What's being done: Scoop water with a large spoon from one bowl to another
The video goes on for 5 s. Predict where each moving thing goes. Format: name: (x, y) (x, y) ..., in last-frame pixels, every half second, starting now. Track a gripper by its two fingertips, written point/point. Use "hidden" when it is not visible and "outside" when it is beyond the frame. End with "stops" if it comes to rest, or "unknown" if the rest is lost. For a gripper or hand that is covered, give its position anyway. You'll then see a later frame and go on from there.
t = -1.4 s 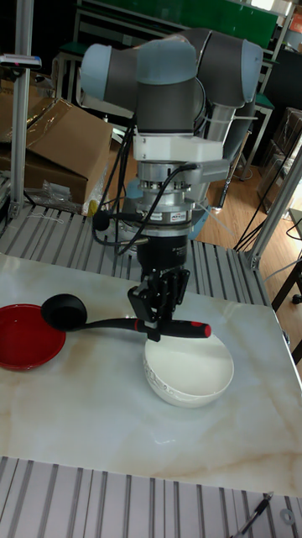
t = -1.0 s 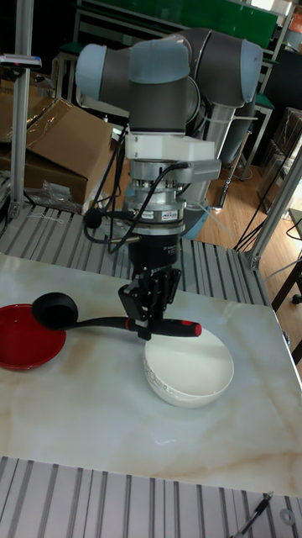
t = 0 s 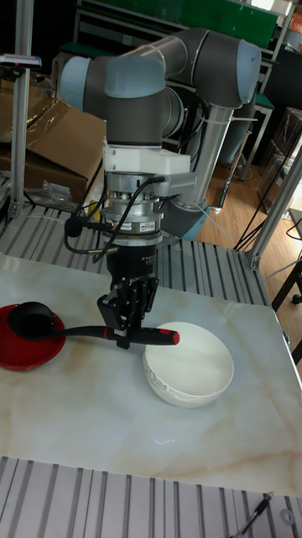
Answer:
black ladle with red accents: (85, 329) (81, 332) (78, 335) (74, 339) (72, 337) (71, 335) (67, 332) (67, 332) (67, 332) stops
black two-finger gripper: (124, 348)/(133, 340) (120, 351)/(130, 343) (117, 353)/(126, 346) (114, 356)/(123, 348) (112, 353)/(121, 346) (110, 351)/(119, 343) (106, 348)/(115, 341) (106, 348)/(115, 340) (107, 348)/(116, 340) stops

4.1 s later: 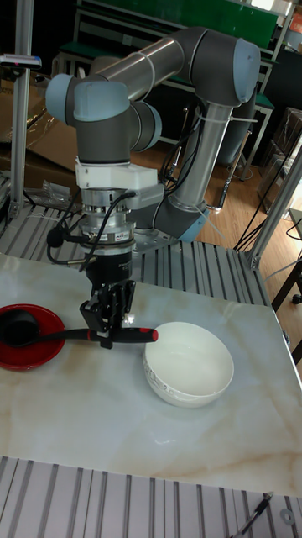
black ladle with red accents: (67, 332) (68, 333) (68, 334) (68, 336) (64, 343) (60, 349) (58, 353) stops
black two-finger gripper: (107, 348)/(116, 340) (107, 349)/(116, 341) (108, 350)/(117, 342) (108, 351)/(117, 343) (108, 351)/(119, 342) (108, 352)/(121, 341) (108, 351)/(120, 340) (104, 348)/(113, 340) (101, 345)/(107, 340) (97, 341)/(101, 339) (95, 334)/(99, 333)

